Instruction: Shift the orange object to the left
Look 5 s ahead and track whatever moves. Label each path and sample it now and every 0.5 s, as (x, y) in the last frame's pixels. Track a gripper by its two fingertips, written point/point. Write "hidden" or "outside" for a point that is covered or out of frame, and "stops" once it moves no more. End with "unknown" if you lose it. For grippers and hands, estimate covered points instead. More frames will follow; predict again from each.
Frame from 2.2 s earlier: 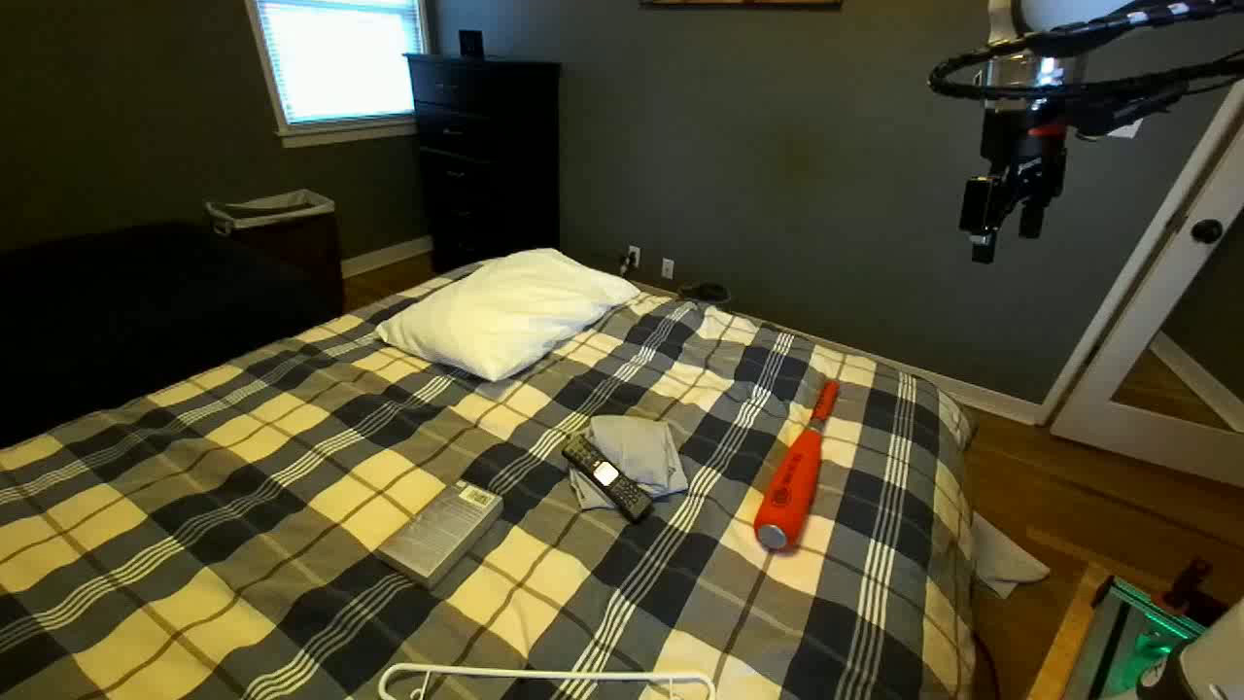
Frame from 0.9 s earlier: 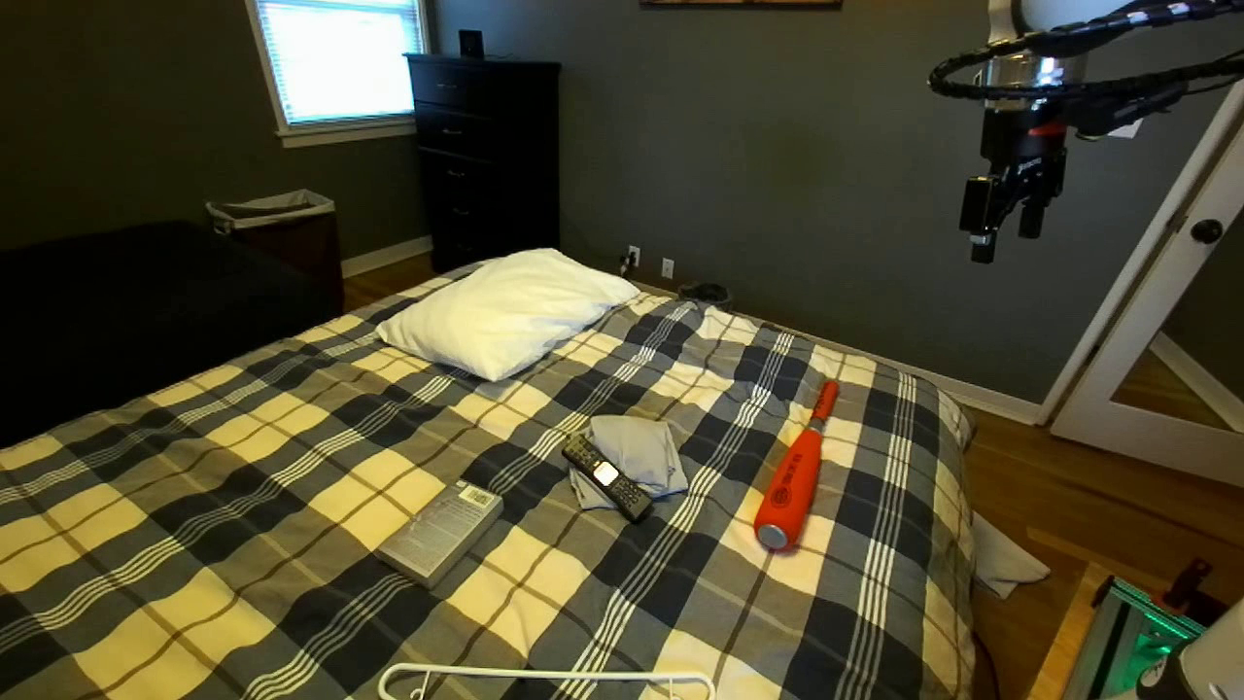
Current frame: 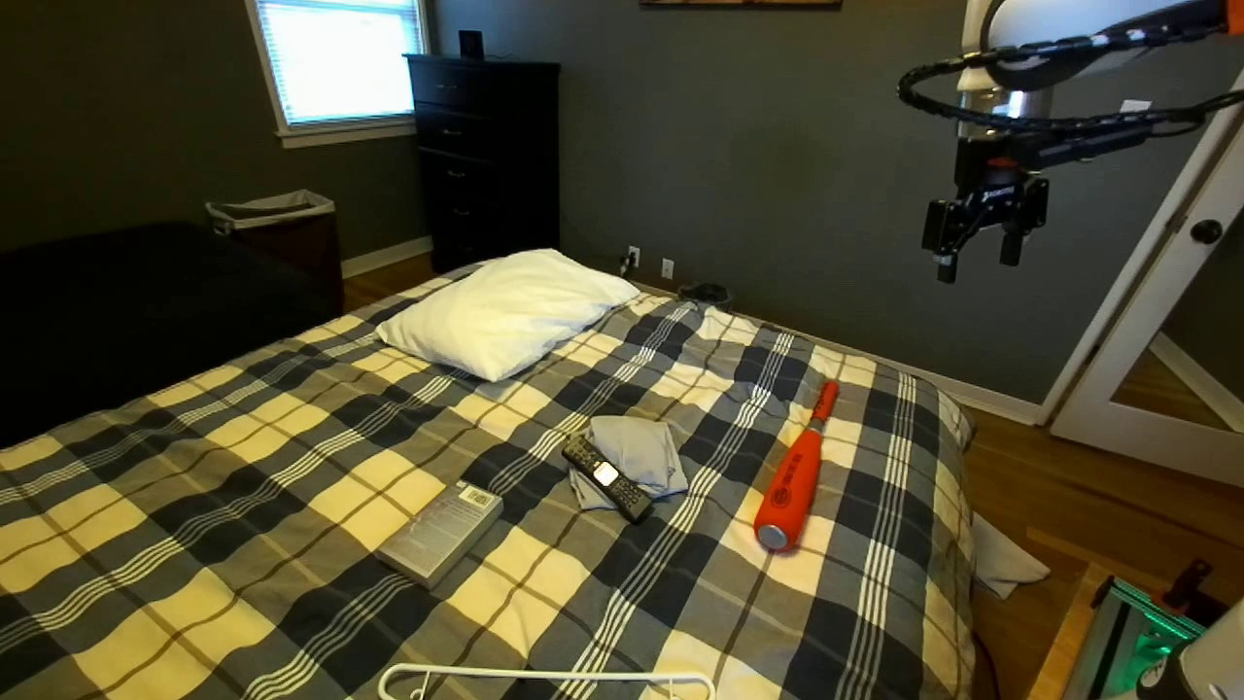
orange toy baseball bat: (797, 473) (797, 473) (797, 473) (797, 473) (797, 473) (797, 473) (797, 473) (797, 473) (794, 468) (788, 460) (782, 452)
gripper: (1006, 265)/(948, 282) (960, 325)/(899, 336) (932, 332)/(870, 330) (886, 400)/(831, 384) (887, 425)/(832, 411) (857, 468)/(805, 448) (826, 491)/(778, 471) (815, 469)/(770, 450) (822, 481)/(777, 465) (808, 482)/(782, 473) (789, 461)/(767, 456)

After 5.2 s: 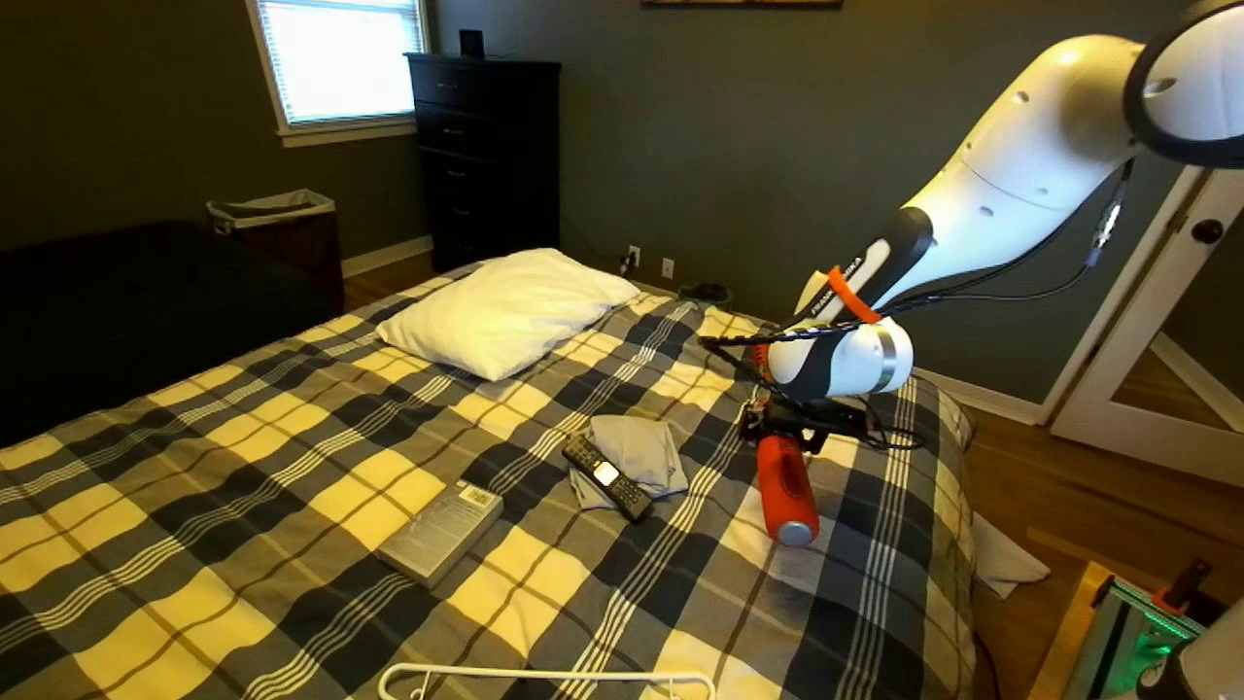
orange toy baseball bat: (779, 449) (742, 474) (673, 474) (607, 475) (588, 482) (584, 504) (536, 513) (533, 496) stops
gripper: (781, 463)/(758, 459) (767, 487)/(742, 488) (735, 480)/(711, 482) (598, 483)/(574, 490) (586, 486)/(563, 491) (587, 522)/(565, 533) (544, 521)/(520, 532) (539, 503)/(516, 513) (549, 490)/(527, 500) (556, 496)/(534, 506) (549, 460)/(502, 477)

